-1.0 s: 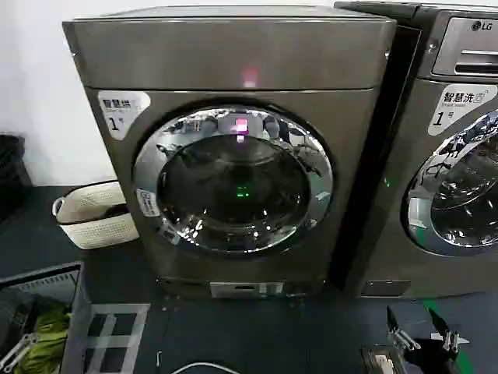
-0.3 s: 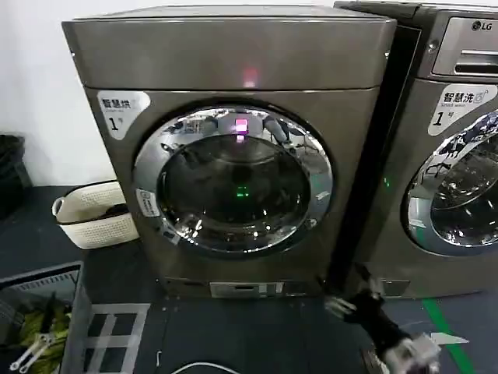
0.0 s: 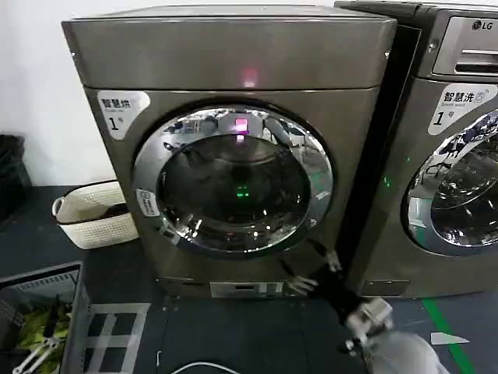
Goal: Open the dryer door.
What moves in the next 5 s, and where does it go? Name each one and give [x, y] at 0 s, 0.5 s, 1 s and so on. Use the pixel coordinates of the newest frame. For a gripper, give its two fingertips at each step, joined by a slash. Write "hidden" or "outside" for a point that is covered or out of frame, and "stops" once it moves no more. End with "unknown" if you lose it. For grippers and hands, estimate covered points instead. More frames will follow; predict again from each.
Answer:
round glass dryer door: [233, 180] [233, 180] [233, 180] [233, 180] [233, 180] [228, 190] [229, 222] [257, 260] [297, 273] [349, 275] [414, 261]
left gripper: [0, 295]/[58, 295] [18, 293]/[77, 301] [28, 293]/[89, 306] [28, 297]/[90, 308] [27, 301]/[91, 311] [13, 304]/[74, 315] [10, 276]/[49, 283] [74, 231]/[117, 255] [196, 227]/[228, 257] [279, 232]/[308, 266] [340, 230]/[361, 268]
right gripper: [281, 260]/[309, 239] [238, 238]/[266, 214] [200, 225]/[228, 200] [170, 228]/[195, 202] [140, 231]/[163, 204] [131, 261]/[154, 223] [179, 321]/[182, 269] [283, 339]/[293, 285] [417, 271]/[467, 251] outside outside

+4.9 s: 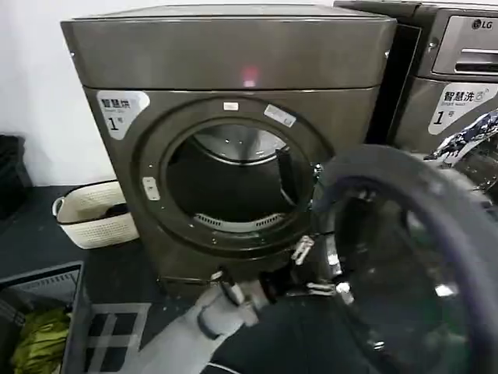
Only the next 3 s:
round glass dryer door: [412, 266] [422, 241] [426, 229] stops
left gripper: [334, 231]/[355, 270] [367, 223]/[386, 261] [345, 237]/[355, 274] [236, 269]/[230, 289] [105, 284]/[98, 289] [60, 300]/[53, 306] [61, 302]/[54, 309]

